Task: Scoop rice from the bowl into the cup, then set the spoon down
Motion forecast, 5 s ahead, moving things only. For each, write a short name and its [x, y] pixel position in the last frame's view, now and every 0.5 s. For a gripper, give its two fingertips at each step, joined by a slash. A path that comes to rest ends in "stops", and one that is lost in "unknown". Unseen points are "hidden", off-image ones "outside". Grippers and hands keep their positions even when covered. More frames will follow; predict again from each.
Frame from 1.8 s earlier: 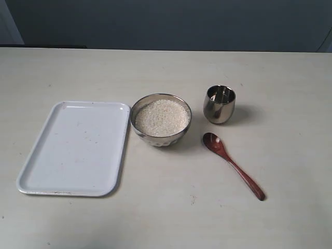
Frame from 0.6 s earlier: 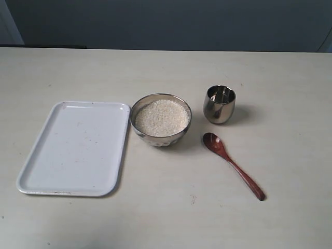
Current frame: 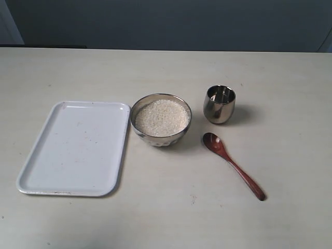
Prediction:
dark red wooden spoon: [233, 165] [233, 165] [233, 165] [233, 165] [234, 165] [234, 165] [235, 166] [248, 146] [234, 103] [208, 96] [191, 106]
robot's right gripper: outside [273, 133]/[273, 133] [239, 167]/[239, 167] [242, 171]/[242, 170] [234, 174]/[254, 158] [233, 179]/[251, 166] [241, 184]/[247, 179] [255, 178]/[261, 173] [257, 112]/[259, 103] [218, 97]/[218, 89] [213, 105]/[212, 97]

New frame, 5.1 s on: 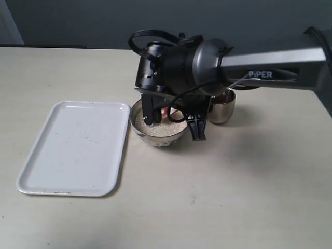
dark red wooden spoon: [188, 109] [184, 115] [184, 118] [186, 121] [189, 123] [212, 109] [232, 97] [241, 93] [250, 90] [257, 84] [260, 90]
robot's right gripper: [209, 108]/[208, 100] [200, 117]/[199, 109] [197, 122]/[196, 114] [200, 124]/[199, 116] [205, 133]/[205, 125] [218, 121]/[221, 114] [257, 107]/[261, 100] [267, 101]/[271, 94] [265, 103]/[268, 96] [272, 97]/[275, 91] [275, 103]/[279, 96]

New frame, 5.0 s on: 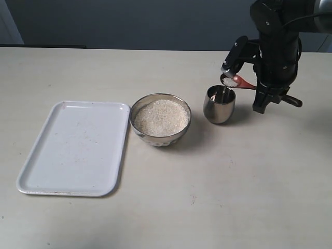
dark red wooden spoon: [260, 90] [255, 87] [252, 87] [253, 90] [254, 91] [255, 90] [255, 89] [254, 87] [254, 86] [261, 96] [267, 101]
robot's right gripper: [275, 103]/[279, 96] [267, 98]/[270, 91] [267, 103]/[270, 96] [272, 104]/[275, 97] [273, 100]/[276, 93] [272, 98]/[275, 91] [275, 99]/[278, 92] [271, 98]/[274, 91] [271, 96]/[275, 89] [279, 105]/[282, 97] [286, 111]/[289, 103]

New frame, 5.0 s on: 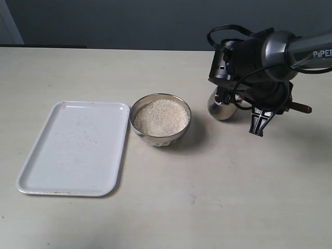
dark red wooden spoon: [267, 101] [267, 98] [267, 98] [266, 97] [263, 95] [260, 90] [257, 86] [254, 86] [255, 86] [260, 87] [264, 91]
robot's right gripper: [286, 111]/[289, 103] [287, 108]/[290, 100] [287, 108]/[290, 100] [285, 108]/[288, 100] [282, 105]/[285, 97] [278, 100]/[281, 92] [274, 91]/[276, 83] [268, 91]/[271, 83] [275, 93]/[278, 85] [278, 93]/[281, 85] [284, 98]/[286, 90]

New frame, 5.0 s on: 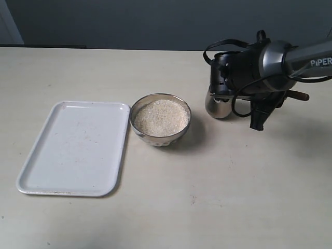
dark red wooden spoon: [264, 91] [252, 86] [250, 84] [259, 93] [219, 87] [178, 81] [123, 93] [83, 121] [79, 136] [76, 144] [74, 147]
robot's right gripper: [284, 98]/[286, 90] [278, 90]/[280, 82] [278, 82]/[279, 74] [276, 102]/[278, 94] [270, 101]/[273, 93] [214, 105]/[219, 98] [142, 108]/[146, 100] [88, 131]/[93, 123] [95, 153]/[100, 146] [94, 157]/[103, 142] [114, 110]/[114, 110]

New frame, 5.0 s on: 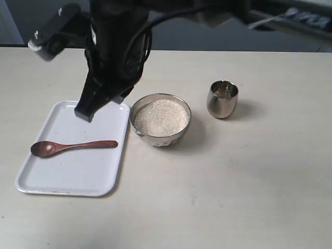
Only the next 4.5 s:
robot's right gripper: [116, 102]/[116, 102] outside outside outside outside outside stops

